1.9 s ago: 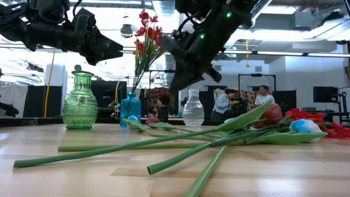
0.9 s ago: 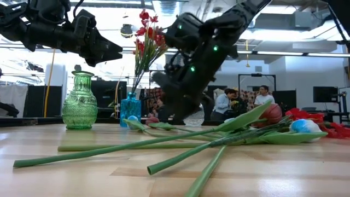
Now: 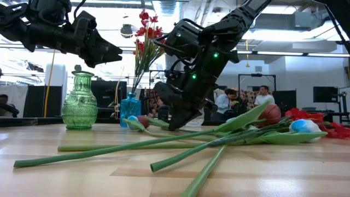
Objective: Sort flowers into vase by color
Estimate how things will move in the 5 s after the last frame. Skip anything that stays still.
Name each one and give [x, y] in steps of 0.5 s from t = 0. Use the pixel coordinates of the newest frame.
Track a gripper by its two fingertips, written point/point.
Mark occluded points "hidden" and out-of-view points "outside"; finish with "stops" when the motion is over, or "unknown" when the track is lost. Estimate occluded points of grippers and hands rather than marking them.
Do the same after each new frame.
red tulip: [176, 128] [188, 91] [203, 64] [206, 40] [190, 19] [187, 28] [184, 43] [183, 45] [183, 48] [183, 50] [185, 65]
blue and white tulip: [218, 154] [211, 147] [205, 149] [194, 152] [176, 155] stops
red tulip: [175, 136] [205, 127] [222, 139] [234, 147] [236, 148] [237, 148] stops
red tulip: [217, 141] [241, 119] [253, 128] [259, 134] [257, 136] stops
robot's right gripper: [174, 133]/[174, 133] [183, 84]/[184, 84] [197, 51]/[198, 51] [192, 22]/[192, 22] [184, 6]/[184, 7] [183, 20]/[184, 21] [181, 37]/[181, 37] [180, 40]/[180, 41] [179, 43]/[180, 43] [179, 42]/[180, 43] [179, 55]/[184, 56]

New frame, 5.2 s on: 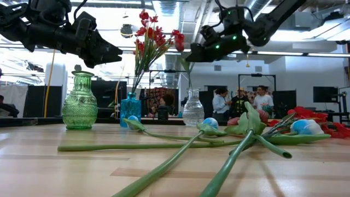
blue and white tulip: [165, 134] [165, 134] [165, 134] [165, 134] [165, 134] [165, 134] [166, 132] [167, 122] [167, 107] [163, 84] [156, 55]
blue and white tulip: [176, 155] [176, 155] [176, 155] [176, 155] [176, 155] [182, 154] [209, 149] [218, 139] [215, 127] [208, 123] [200, 123]
red tulip: [240, 148] [240, 148] [240, 148] [240, 148] [240, 148] [239, 148] [237, 147] [230, 142] [220, 135] [214, 135] [211, 141]
red tulip: [257, 136] [257, 136] [257, 136] [257, 136] [257, 136] [257, 136] [258, 135] [260, 132] [264, 128] stops
robot's left gripper: [122, 59]/[122, 53] [123, 54]/[124, 47] [124, 47]/[125, 41] [125, 47]/[125, 40] [125, 48]/[125, 41] [124, 50]/[125, 43] [124, 50]/[125, 43] [124, 50]/[125, 43] [126, 38]/[126, 30] outside outside
robot's right gripper: [186, 60]/[191, 60] [204, 55]/[209, 56] [193, 59]/[197, 64] [158, 79]/[164, 86] [137, 119]/[146, 120] [134, 125]/[143, 124] [146, 132]/[153, 131] [152, 132]/[153, 132] [149, 113]/[150, 113] [145, 68]/[146, 68] [134, 44]/[135, 45]

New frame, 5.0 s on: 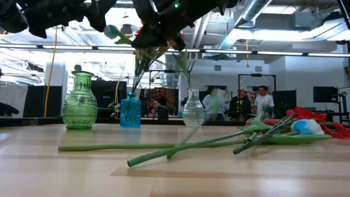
blue and white tulip: [156, 55] [152, 29] [149, 23] [145, 19] [144, 19] [143, 18] [135, 15] [118, 10] [95, 6] [83, 9] [82, 18]
blue and white tulip: [200, 123] [205, 136] stops
robot's left gripper: outside [117, 7]/outside [121, 4]/outside outside outside outside outside outside outside outside [92, 8]/[92, 7]
robot's right gripper: [134, 44]/[135, 45] [136, 14]/[137, 15] [130, 4]/[130, 5] outside outside outside outside/[140, 2] [174, 21]/[179, 29] [177, 51]/[183, 57] [177, 60]/[182, 65] [177, 60]/[182, 65]

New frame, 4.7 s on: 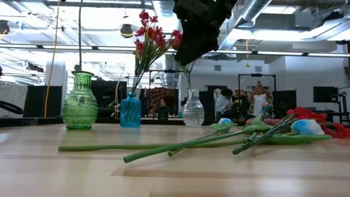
blue and white tulip: [81, 11] [82, 22] [83, 28] [86, 34] [88, 41] [89, 44] stops
blue and white tulip: [205, 136] [205, 136] [205, 136] [205, 136] [205, 136] [205, 136] [205, 136] [205, 136] [205, 136] [211, 136] [224, 135]
robot's left gripper: outside [92, 15]/[92, 14] [93, 18]/[92, 13] [81, 16]/[79, 9] [60, 24]/[58, 16] [70, 42]/[67, 30] [72, 43]/[69, 33] stops
robot's right gripper: [177, 60]/[182, 65] [177, 60]/[182, 65] [177, 60]/[182, 65] [177, 60]/[182, 65] [197, 73]/[205, 77] [218, 100]/[229, 103] [221, 114]/[233, 117] [216, 116]/[229, 120] [217, 114]/[228, 118] [212, 139]/[223, 141] [216, 141]/[219, 142]

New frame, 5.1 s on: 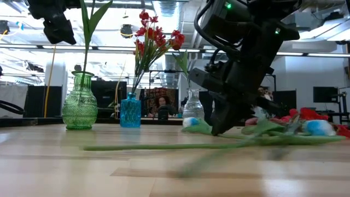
blue and white tulip: [224, 133] [205, 112] [200, 49] [188, 33] [177, 18] [176, 16] [176, 16] [175, 16] [174, 15] [142, 12] [109, 10]
red tulip: [238, 145] [278, 133] [272, 142] [272, 144] stops
red tulip: [269, 129] [275, 130] stops
blue and white tulip: [240, 141] [249, 141] stops
robot's left gripper: [73, 43]/[69, 33] [77, 29]/[73, 18] [89, 6]/outside outside outside outside outside outside outside outside outside
robot's right gripper: [215, 141]/[217, 141] [202, 108]/[202, 108] [188, 39]/[188, 39] [174, 2]/[174, 2] outside outside outside outside outside outside/[171, 2] outside/[171, 4]

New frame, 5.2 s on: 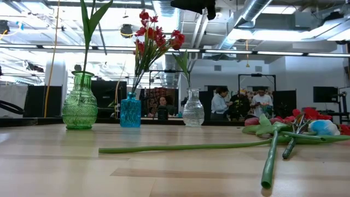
blue and white tulip: [96, 10] [86, 16] [77, 24] [78, 37] [77, 53] stops
robot's left gripper: outside outside outside [81, 0]/outside [72, 18]/[69, 11] [51, 32]/[46, 23] [54, 52]/[49, 40] [65, 55]/[62, 45] stops
robot's right gripper: outside/[171, 5] outside/[171, 7] outside/[171, 7] outside/[171, 7] outside/[171, 7] [172, 3]/[177, 11] [210, 25]/[214, 37] [249, 79]/[260, 87] [282, 106]/[297, 112] [293, 133]/[311, 134] [291, 135]/[302, 136]

